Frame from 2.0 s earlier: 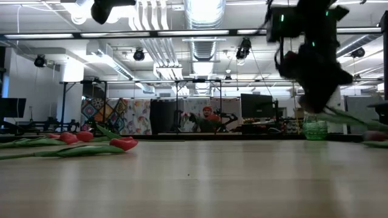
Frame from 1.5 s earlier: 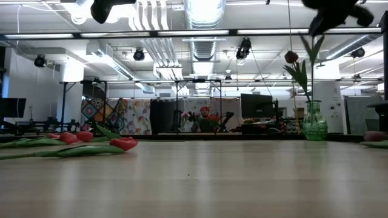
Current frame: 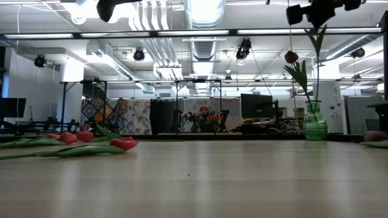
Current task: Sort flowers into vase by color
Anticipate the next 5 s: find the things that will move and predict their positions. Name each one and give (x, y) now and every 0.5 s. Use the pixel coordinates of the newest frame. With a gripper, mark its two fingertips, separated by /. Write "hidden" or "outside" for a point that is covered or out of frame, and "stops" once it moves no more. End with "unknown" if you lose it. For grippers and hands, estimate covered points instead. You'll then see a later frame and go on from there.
red tulip with green stem: (317, 48) (314, 60) (310, 71) (307, 80) stops
red tulip with green stem: (376, 140) (376, 140) (376, 140) (376, 140) (376, 140) (376, 140) (376, 140) (376, 140) (376, 140) (306, 85) (329, 35)
robot's left gripper: outside outside outside outside (141, 1)/outside (144, 2)/outside (146, 8)/(146, 1) (145, 11)/(145, 4) (144, 14)/(144, 8) (144, 14)/(144, 8) (148, 3)/outside
robot's right gripper: (313, 32)/(313, 32) (306, 46)/(306, 45) (307, 56)/(310, 55) (302, 59)/(311, 57) (309, 67)/(321, 66) (312, 62)/(326, 66) (374, 111)/outside outside (381, 147)/(382, 146) (291, 79)/(291, 79) (323, 17)/(323, 17)

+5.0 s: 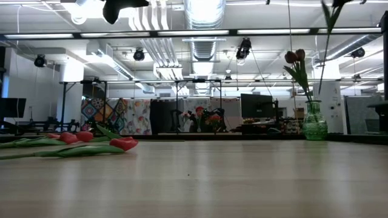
red tulip with green stem: (329, 35) (323, 37) (313, 56) (313, 71) (311, 76) stops
robot's left gripper: (148, 3)/outside outside outside (153, 0)/outside outside outside (132, 17)/(131, 11) (124, 47)/(123, 40) (89, 90)/(88, 82) (82, 122)/(79, 114) (84, 164)/(83, 167)
robot's right gripper: (323, 17)/(323, 17) (322, 16)/(322, 16) (309, 39)/(310, 39) (309, 54)/(310, 54) (304, 68)/(310, 68) (301, 60)/(315, 61) (310, 64)/(324, 66) (284, 58)/(295, 64) (285, 69)/(294, 73) (287, 57)/(292, 61) (296, 44)/(300, 49)

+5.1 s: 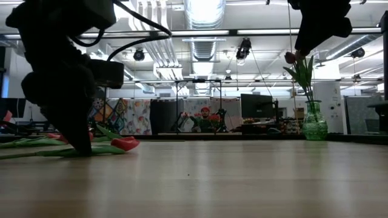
red tulip with green stem: (80, 150) (154, 139) (215, 135) (221, 159) (229, 154) (237, 149) (258, 125) (331, 23) hidden hidden hidden
robot's left gripper: (87, 162)/(87, 164) (170, 117)/(170, 117) (247, 127)/(247, 127) (232, 115)/(243, 101) (182, 72)/(189, 59) (142, 74)/(146, 63) (122, 66)/(119, 53) (129, 37)/(124, 23) outside outside outside
robot's right gripper: (296, 44)/(300, 49) (297, 35)/(300, 40) (332, 55)/(335, 59) (308, 68)/(318, 79) (261, 104)/(276, 115) (239, 132)/(248, 138) (239, 122)/(239, 122) (233, 2)/(233, 2) outside outside outside

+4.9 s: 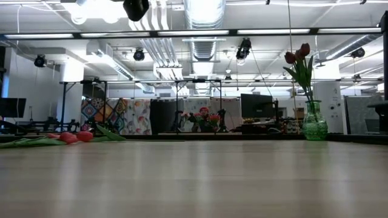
robot's left gripper: outside outside outside outside outside outside (173, 12)/outside (173, 46)/(179, 28) (150, 69)/(159, 57) (90, 103)/(106, 101) (65, 121)/(80, 125)

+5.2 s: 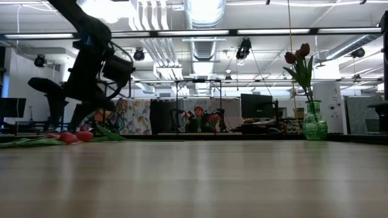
red tulip with green stem: (32, 140) (32, 140) (120, 118) (216, 125) (250, 147) (264, 156) (264, 156) (264, 156) (261, 150) (250, 122) hidden
red tulip with green stem: (42, 142) (42, 142) (59, 142) (62, 142) stops
robot's left gripper: (54, 127)/(68, 132) (53, 145)/(63, 148) (119, 122)/(119, 122) (196, 101)/(196, 101) (219, 129)/(225, 125) (182, 75)/(203, 61) (156, 40)/(171, 23) (147, 54)/(157, 29) (137, 49)/(143, 20) outside outside
robot's right gripper: outside outside outside outside outside outside/(331, 5) (255, 64)/(270, 76) (217, 109)/(234, 115) (210, 133)/(222, 136) (216, 114)/(216, 114) outside

